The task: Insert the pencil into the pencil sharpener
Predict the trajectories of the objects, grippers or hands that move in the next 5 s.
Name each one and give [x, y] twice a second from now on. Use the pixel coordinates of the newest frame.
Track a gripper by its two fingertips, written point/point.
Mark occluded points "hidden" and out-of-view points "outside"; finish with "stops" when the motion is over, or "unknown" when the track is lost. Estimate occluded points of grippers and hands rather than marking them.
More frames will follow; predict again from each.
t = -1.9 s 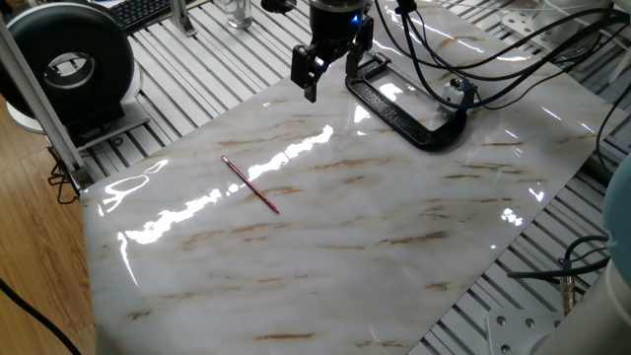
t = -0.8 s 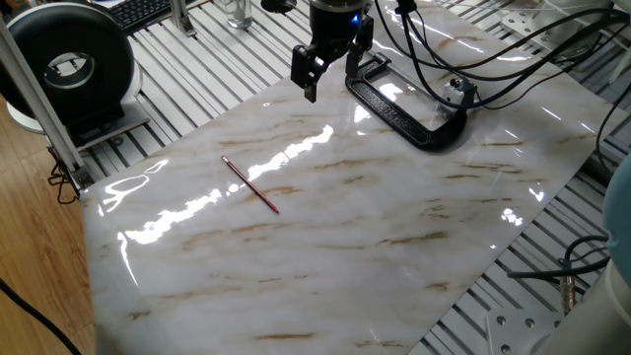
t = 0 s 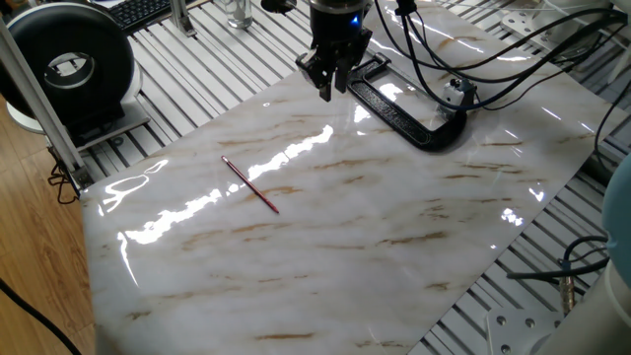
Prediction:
gripper: [332, 95]/[333, 95] [333, 96]/[333, 96] [322, 102]/[323, 102] [294, 113]/[294, 112] [283, 120]/[284, 120] [278, 123]/[279, 122] [251, 130]/[254, 129] [225, 143]/[239, 136] [221, 157]/[236, 149] [230, 165]/[243, 157] [234, 172]/[246, 165]

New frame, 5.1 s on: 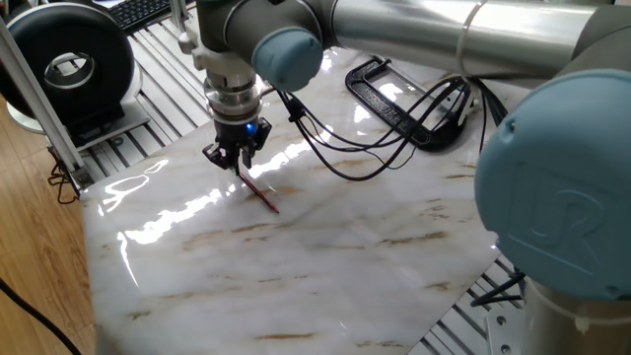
red pencil: [250, 184] [250, 184] [250, 184] [250, 184] [250, 184] [250, 184] [250, 183] [253, 177] [280, 152] [291, 136] [293, 131]
gripper: [234, 173]/[247, 166] [234, 177]/[247, 170] [236, 180]/[249, 172] [237, 181]/[249, 174] [237, 181]/[248, 174] [238, 180]/[245, 176] [242, 177]/[242, 177] [246, 170]/[246, 170] [267, 149]/[268, 148] [279, 136]/[279, 135] [280, 132]/[280, 132]

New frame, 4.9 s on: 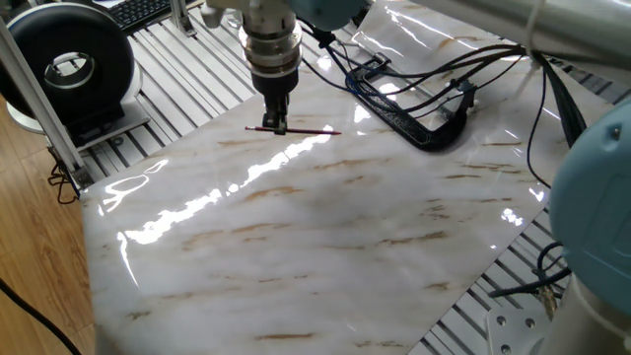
red pencil: [293, 131] [294, 131] [317, 126] [341, 122] [351, 121] [350, 128] [363, 127] [376, 126] [386, 128] [392, 129] [397, 131]
gripper: [281, 132]/[281, 131] [277, 136]/[277, 135] [302, 128]/[302, 128] [329, 126]/[329, 126] [341, 125]/[341, 124] [342, 131]/[342, 130] [351, 132]/[350, 131] [369, 130]/[369, 130] [382, 132]/[381, 132] [386, 132]/[386, 131] [390, 135]/[389, 135]

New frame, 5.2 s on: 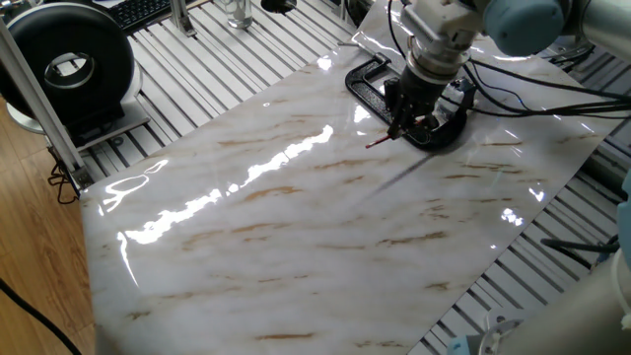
red pencil: [398, 131] [408, 129] [409, 125] [410, 121] [411, 119] [413, 119] [415, 118] [417, 117] [419, 116] stops
gripper: [393, 135]/[393, 135] [402, 133]/[402, 132] [404, 129]/[403, 129] [403, 124]/[403, 124] [403, 123]/[403, 122] [405, 124]/[404, 124] [407, 123]/[407, 123] [409, 122]/[409, 121] stops

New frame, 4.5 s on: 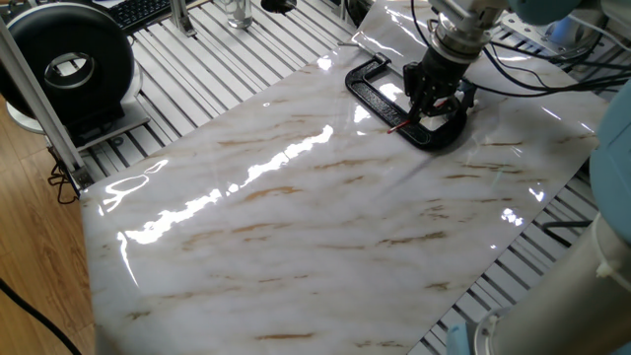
red pencil: [420, 115] [423, 114] [426, 114] [429, 113] [432, 113] [433, 111] stops
gripper: [411, 121]/[411, 120] [412, 121]/[412, 120] [416, 120]/[415, 120] [419, 120]/[419, 119] [422, 119]/[422, 119] [426, 119]/[426, 119] [429, 119]/[429, 119] [431, 118]/[431, 117] [434, 117]/[433, 116] [434, 114]/[433, 113] [438, 117]/[427, 106]

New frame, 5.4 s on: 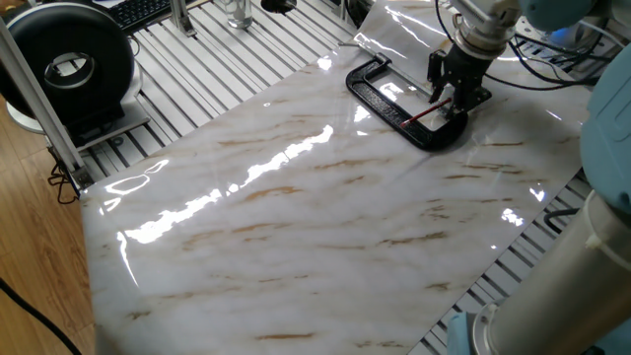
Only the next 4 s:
gripper: [446, 117]/[431, 102] [456, 111]/[442, 97] [459, 100]/[451, 91] [445, 96]/[445, 95] [413, 98]/[413, 98] [399, 94]/[399, 94] [408, 100]/[409, 100] [384, 112]/[384, 112] [364, 110]/[365, 110]

